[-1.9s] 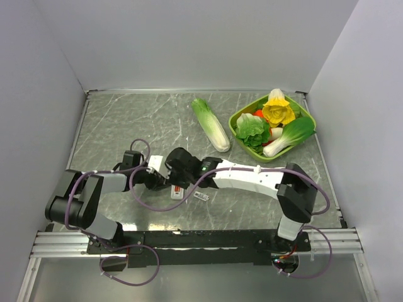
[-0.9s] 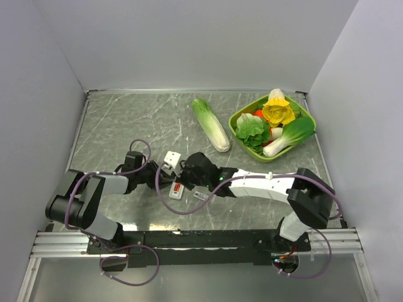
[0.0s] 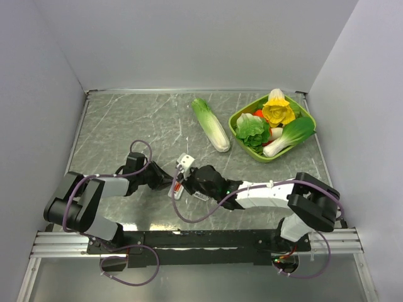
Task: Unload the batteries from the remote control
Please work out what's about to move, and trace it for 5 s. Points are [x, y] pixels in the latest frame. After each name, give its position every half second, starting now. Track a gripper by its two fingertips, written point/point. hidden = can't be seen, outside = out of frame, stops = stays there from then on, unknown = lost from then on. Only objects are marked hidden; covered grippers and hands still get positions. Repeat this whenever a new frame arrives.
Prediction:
white remote control: [179, 184] [179, 184] [179, 184] [179, 185] [175, 187] [174, 188] [172, 189] [172, 190] [171, 190] stops
red battery: [177, 186] [177, 186] [177, 186] [177, 186] [174, 189] [173, 190] [172, 191] [171, 192] [169, 193] stops
red battery: [179, 187] [179, 187] [179, 187] [179, 187] [176, 188] [175, 189] [174, 191] [173, 191] [172, 192] stops
thin clear screwdriver: hidden [196, 192] [196, 192] [195, 192] [193, 195] [192, 197] [191, 197] [191, 198] [189, 197] stops
robot's left gripper: [173, 182]/[174, 180] [173, 182]/[175, 181] [172, 184]/[174, 182] [167, 180]/[173, 174] [167, 182]/[174, 177] [163, 186]/[171, 181] [159, 184]/[167, 179] [160, 185]/[166, 181] stops
robot's right gripper: [178, 181]/[179, 179] [191, 191]/[192, 190] [190, 192]/[192, 190] [190, 192]/[191, 191] [188, 195]/[189, 194] [187, 197]/[188, 195] [187, 197]/[188, 196] [186, 198]/[187, 196] [184, 197]/[185, 195] stops

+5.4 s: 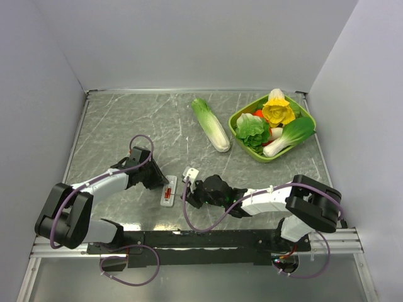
white remote control: [169, 191] [169, 191] [169, 191] [169, 191] [169, 191] [169, 191] [169, 191] [169, 191] [169, 191] [179, 188] [196, 182]
red battery: [167, 193] [167, 193] [167, 193] [167, 193] [167, 193] [167, 193] [167, 193] [167, 193] [167, 194] [177, 191] [194, 185]
red battery: [169, 193] [169, 193] [169, 193] [169, 193] [169, 193] [169, 193] [169, 193] [169, 193] [170, 194] [180, 191] [196, 185]
thin clear screwdriver: [186, 196] [185, 197] [185, 198] [185, 199] [184, 199] [183, 201] [187, 196] [196, 193] hidden hidden hidden
robot's left gripper: [163, 184]/[167, 181] [163, 184]/[167, 182] [163, 184]/[167, 182] [163, 184]/[167, 182] [163, 185]/[167, 182] [163, 185]/[167, 182] [161, 186]/[169, 181] [163, 177]/[181, 172] [160, 184]/[176, 181] [167, 182]/[178, 180] [194, 172]/[203, 168]
robot's right gripper: [181, 197]/[182, 195] [181, 198]/[182, 196] [181, 198]/[182, 196] [181, 199]/[182, 197] [180, 199]/[181, 197] [177, 201]/[178, 199] [182, 195]/[183, 193] [202, 195]/[204, 193] [216, 191]/[217, 190] [217, 191]/[219, 189] [219, 192]/[221, 190]

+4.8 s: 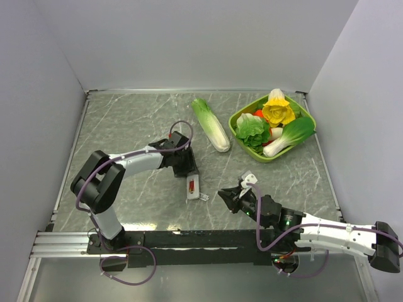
white remote control: [193, 184] [205, 178] [205, 179] [205, 179] [205, 179] [205, 179] [205, 179] [205, 179] [205, 179] [201, 168] [178, 178]
white battery cover: [201, 196] [201, 196] [201, 196] [201, 196] [201, 196] [200, 197] [199, 197] [197, 201] [191, 212] stops
red battery: [191, 186] [202, 181] [203, 182] [204, 182] [203, 182] hidden hidden hidden [192, 192] stops
red battery: [193, 186] [203, 181] [204, 182] [205, 182] [204, 182] hidden hidden hidden hidden [200, 165] [178, 179]
thin clear screwdriver: hidden [220, 194] [219, 194] hidden hidden hidden hidden hidden hidden [208, 199] [208, 199]
robot's left gripper: [189, 175]/[198, 172] [202, 169]/[208, 164] [201, 171]/[207, 166] [202, 171]/[207, 166] [200, 172]/[206, 167] [200, 172]/[206, 167] [200, 174]/[205, 169] [200, 174]/[206, 169] [200, 174]/[206, 169] [198, 164]/[205, 159] [166, 163]/[175, 158]
robot's right gripper: [219, 192]/[220, 190] [220, 195]/[221, 194] [216, 195]/[218, 194] [214, 197]/[216, 196] [213, 196]/[214, 194] [214, 195]/[215, 193] [212, 196]/[214, 194] [210, 194]/[212, 192] [208, 193]/[209, 191] [206, 195]/[207, 194] [209, 201]/[211, 199]

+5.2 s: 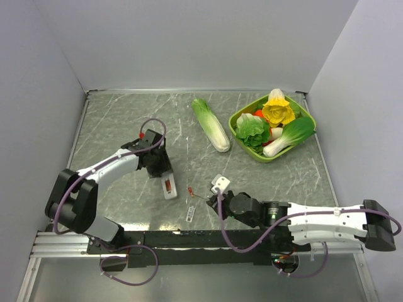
white remote control: [168, 184] [167, 189] [169, 187] [169, 187] [170, 186] [174, 184] stops
red battery: [169, 185] [168, 191] [170, 188] [173, 187] [174, 186] [176, 181] [175, 177] stops
thin clear screwdriver: [207, 199] [195, 197] [192, 204] [189, 207] [190, 208] hidden hidden hidden [190, 177] hidden hidden
robot's left gripper: [162, 175]/[172, 170] [160, 183]/[169, 177] [156, 186]/[168, 173] [153, 170]/[163, 160] [160, 174]/[165, 171] [158, 182]/[162, 179] [163, 188]/[168, 185] [154, 171]/[162, 165] [165, 169]/[170, 165] [169, 171]/[173, 168] [170, 171]/[173, 169]
robot's right gripper: [207, 202]/[208, 200] [195, 199]/[196, 197] [189, 203]/[190, 201] [188, 211]/[189, 209] [188, 206]/[189, 204] [191, 191]/[193, 190] [192, 187]/[193, 186] [194, 174]/[196, 172] [188, 178]/[189, 176] [188, 179]/[189, 177] [186, 177]/[187, 175]

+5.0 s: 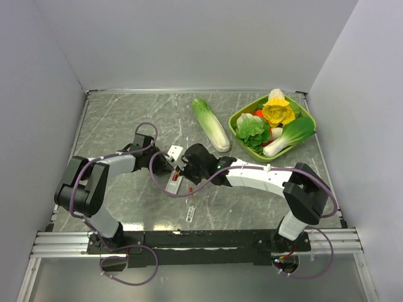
robot's left gripper: [170, 171]/[173, 169] [169, 174]/[172, 172] [170, 174]/[172, 172] [171, 173]/[172, 172] [172, 172]/[173, 170] [173, 171]/[174, 170] [174, 170]/[175, 169] [171, 172]/[173, 170] [169, 175]/[172, 173] [168, 177]/[170, 176] [167, 178]/[169, 176]

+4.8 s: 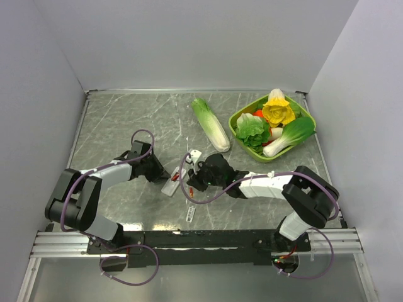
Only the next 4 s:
red battery: [174, 177] [173, 166] [167, 161] [167, 160] stops
thin clear screwdriver: [190, 181] [193, 177] [199, 174] [215, 179] [221, 184] [221, 187] stops
robot's left gripper: [167, 178]/[169, 176] [167, 178]/[169, 176] [162, 178]/[164, 176] [155, 164]/[164, 159] [152, 166]/[169, 158] [144, 160]/[160, 157] [144, 160]/[161, 157] [147, 158]/[163, 160] [149, 160]/[164, 163]
robot's right gripper: [187, 182]/[189, 180] [190, 176]/[192, 174] [191, 173]/[193, 172] [211, 173]/[213, 172] [221, 185]/[223, 184] [218, 192]/[224, 190] [216, 184]/[234, 177] [229, 176]/[247, 174] [231, 173]/[250, 171]

